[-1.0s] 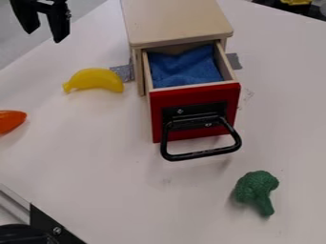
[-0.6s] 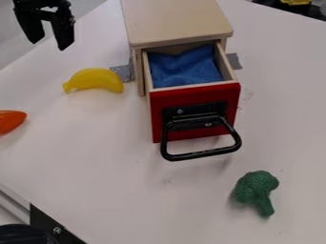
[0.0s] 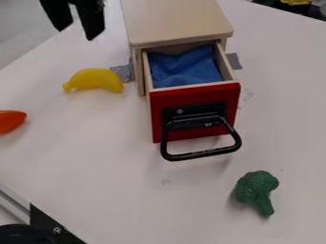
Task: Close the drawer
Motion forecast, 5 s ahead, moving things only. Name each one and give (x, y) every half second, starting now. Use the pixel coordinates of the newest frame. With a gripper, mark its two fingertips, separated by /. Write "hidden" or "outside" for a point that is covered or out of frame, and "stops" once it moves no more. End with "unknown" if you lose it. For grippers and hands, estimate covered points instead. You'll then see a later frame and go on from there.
red-fronted wooden drawer: (191, 95) (191, 95) (191, 96) (190, 77) (182, 59) (179, 55) stops
black robot gripper: (62, 31)/(90, 40) (102, 84)/(131, 101) (135, 132)/(166, 154) (144, 115)/(179, 128) (143, 91)/(179, 101) (142, 88)/(178, 91) (133, 88)/(169, 92) (121, 89)/(158, 96) (92, 72)/(131, 80) (43, 36)/(85, 45) (23, 38)/(65, 50)

